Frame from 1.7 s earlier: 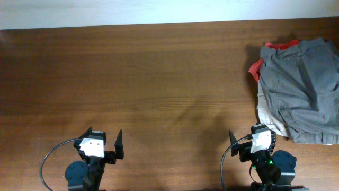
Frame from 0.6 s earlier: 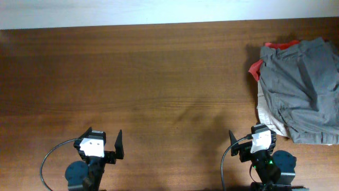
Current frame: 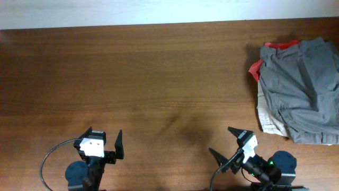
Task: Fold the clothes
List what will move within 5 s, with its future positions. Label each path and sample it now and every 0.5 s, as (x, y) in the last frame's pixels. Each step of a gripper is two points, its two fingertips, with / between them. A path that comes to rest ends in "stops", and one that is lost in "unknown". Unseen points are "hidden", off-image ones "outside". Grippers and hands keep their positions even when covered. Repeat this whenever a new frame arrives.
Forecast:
grey shorts: (303, 90) (303, 90) (303, 90) (303, 90) (302, 88) (302, 87) (301, 85) (294, 75) (250, 89) (218, 102) (210, 105)
robot's left gripper: (92, 128)/(120, 132) (93, 128)/(121, 131) (103, 124)/(130, 132) (88, 104)/(118, 109) (102, 88)/(127, 93) (106, 88)/(130, 94) (106, 88)/(130, 94) (106, 88)/(130, 94) (108, 88)/(132, 95) stops
robot's right gripper: (210, 148)/(228, 128) (222, 136)/(242, 124) (223, 107)/(243, 109) (283, 96)/(301, 118) (322, 123)/(327, 151) (324, 122)/(327, 140) (320, 109)/(320, 110) (283, 75)/(284, 75) (230, 66)/(230, 66) (186, 75)/(186, 75) (194, 81)/(210, 80)

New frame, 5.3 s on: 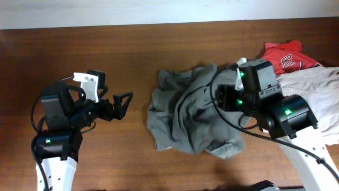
grey shorts: (206, 108) (206, 108) (206, 109) (207, 109) (203, 104) (199, 97) (201, 88) (204, 83) stops
robot's left gripper: (109, 89)/(132, 95) (109, 89)/(132, 95) (109, 89)/(132, 95) (109, 89)/(132, 95) (111, 89)/(134, 96) (125, 98)/(146, 107) (147, 111)/(163, 124) (170, 131)/(182, 144) (185, 132)/(199, 145) (203, 118)/(215, 126) (195, 117)/(210, 124)
robot's right gripper: (218, 94)/(239, 94) (223, 122)/(247, 126) (220, 144)/(246, 150) (217, 148)/(238, 155) (218, 113)/(218, 113) (217, 76)/(218, 76) (223, 53)/(223, 53) (226, 44)/(226, 44) (226, 48)/(226, 48) (226, 49)/(226, 49) (223, 47)/(223, 47)

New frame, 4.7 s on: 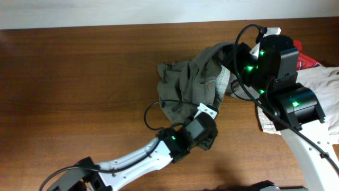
grey shorts: (204, 83) (206, 79) (207, 75) (206, 74) (198, 81) (183, 83) (164, 85) (148, 86) (142, 86) (143, 86) (149, 87)
robot's left gripper: (199, 123)/(213, 131) (190, 115)/(205, 122) (182, 110)/(193, 114) (161, 102)/(161, 102) (124, 55)/(124, 55) (118, 36)/(119, 36) (96, 28)/(98, 28) (64, 24)/(92, 27) (58, 39)/(89, 41) (101, 75)/(119, 76) (105, 97)/(122, 96)
robot's right gripper: (225, 48)/(225, 48) (221, 47)/(221, 47) (219, 45)/(219, 45) (224, 48)/(224, 48) (236, 81)/(236, 81) (217, 103)/(218, 103) (169, 128)/(170, 127) (143, 155)/(155, 147) (184, 105)/(203, 103) (200, 111)/(215, 110) (233, 120)/(233, 120)

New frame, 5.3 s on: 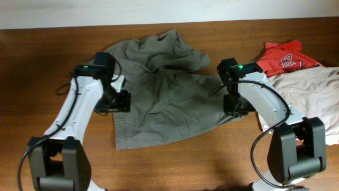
grey shorts: (160, 91) (160, 91) (160, 91) (157, 94) (155, 100) (160, 99) (163, 89) (171, 59) (188, 42) (176, 89) (175, 89)
robot's left gripper: (113, 110)/(130, 110) (116, 132)/(131, 130) (117, 149)/(132, 142) (125, 152)/(125, 152) (106, 142)/(106, 142) (90, 119)/(91, 119) (82, 82)/(82, 82) outside (112, 33)/(115, 33) (122, 49)/(123, 49) (90, 54)/(101, 56)
robot's right gripper: (242, 115)/(242, 115) (242, 114)/(242, 114) (242, 114)/(242, 114) (245, 117)/(246, 117) (242, 126)/(242, 126) (258, 112)/(258, 112) (265, 86)/(265, 86) (273, 23)/(273, 23) (265, 52)/(265, 52) (246, 86)/(246, 86) (247, 95)/(247, 95)

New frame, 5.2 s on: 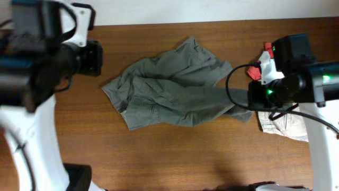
grey shorts: (175, 89) (175, 91) (177, 94) (177, 95) (178, 95) (178, 96) stops
robot's left gripper: (96, 54)/(107, 56) (92, 95)/(99, 95) (117, 103)/(133, 103) (128, 84)/(144, 88) (134, 87)/(149, 91) (137, 89)/(138, 89) (127, 108)/(128, 108) (111, 99)/(115, 99) (87, 97)/(99, 96) (86, 97)/(101, 96) (115, 94)/(128, 94)
robot's right gripper: (250, 102)/(251, 102) (238, 120)/(238, 120) (227, 146)/(227, 146) (233, 148)/(237, 149) (224, 137)/(240, 145) (234, 139)/(236, 140) (235, 127)/(237, 128) (219, 134)/(231, 139) (218, 132)/(230, 135) (221, 148)/(227, 149) (239, 137)/(239, 137)

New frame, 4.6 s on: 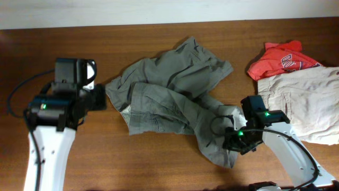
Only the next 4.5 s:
grey shorts: (180, 99) (180, 98) (180, 98) (180, 98) (181, 99) (180, 102) (177, 109) (176, 112) stops
robot's left gripper: (87, 96)/(104, 95) (121, 97)/(134, 97) (129, 109)/(141, 108) (135, 116)/(144, 115) (143, 125)/(143, 125) (139, 146)/(139, 146) (141, 172)/(141, 172) (136, 147)/(141, 147) (117, 119)/(124, 118) (110, 114)/(121, 110)
robot's right gripper: (223, 147)/(225, 147) (241, 131)/(242, 131) (248, 123)/(248, 123) (248, 122)/(248, 122) (253, 120)/(254, 121) (254, 110)/(254, 110) (253, 109)/(255, 110) (248, 104)/(256, 107) (232, 101)/(241, 104) (203, 115)/(215, 113)

